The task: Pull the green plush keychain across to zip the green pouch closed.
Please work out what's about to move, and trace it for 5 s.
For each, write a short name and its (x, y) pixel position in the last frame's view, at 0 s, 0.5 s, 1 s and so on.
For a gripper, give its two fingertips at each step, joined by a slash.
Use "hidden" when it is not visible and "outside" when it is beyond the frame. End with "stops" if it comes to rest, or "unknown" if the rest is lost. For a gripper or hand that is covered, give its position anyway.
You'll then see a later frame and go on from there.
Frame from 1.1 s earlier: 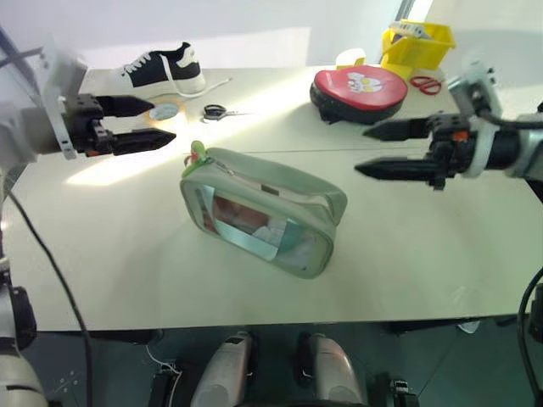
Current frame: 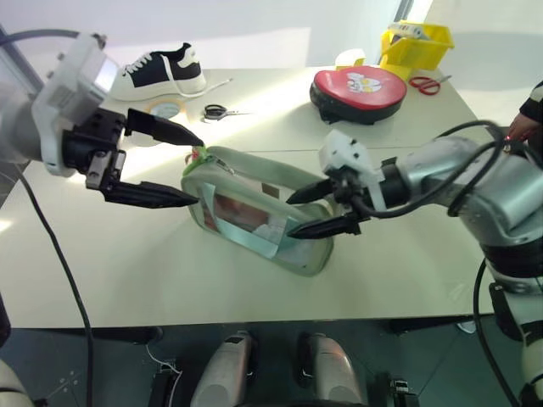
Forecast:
green pouch with clear window: (263, 211) (262, 193) (264, 184) stops
green plush keychain: (196, 159) (189, 163) (187, 167) (189, 168) (190, 166) (191, 164) (209, 126) (240, 143) stops
left gripper: (204, 143)/(199, 200) (198, 138)/(199, 192) (176, 132)/(186, 179) (168, 136)/(180, 171) (176, 146)/(182, 167) (183, 156)/(184, 162) (196, 108)/(199, 118) (213, 128)/(227, 162) (199, 174)/(209, 198) (206, 171)/(208, 174) (204, 173)/(206, 176)
right gripper: (285, 201)/(286, 234) (298, 175)/(292, 187) (308, 148)/(307, 171) (315, 144)/(315, 173) (316, 153)/(313, 174) (316, 162)/(311, 175) (315, 163)/(309, 174) (315, 163)/(308, 174) (315, 163)/(309, 174) (310, 148)/(304, 166) (296, 92)/(285, 131)

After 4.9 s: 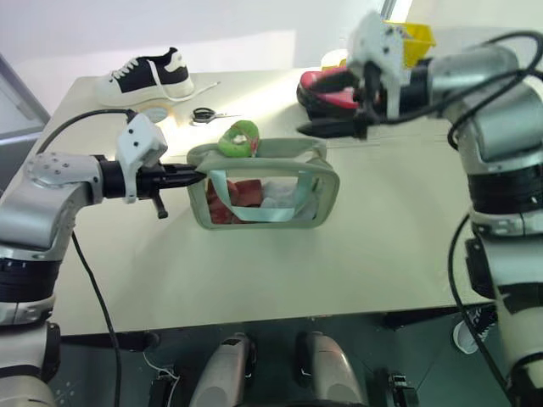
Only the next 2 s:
green plush keychain: (239, 139) (242, 139) (285, 125) (348, 105) hidden
right gripper: (306, 87)/(296, 130) (253, 111)/(239, 137) (291, 114)/(289, 118) (342, 134)/(341, 139) (319, 192)/(317, 196)

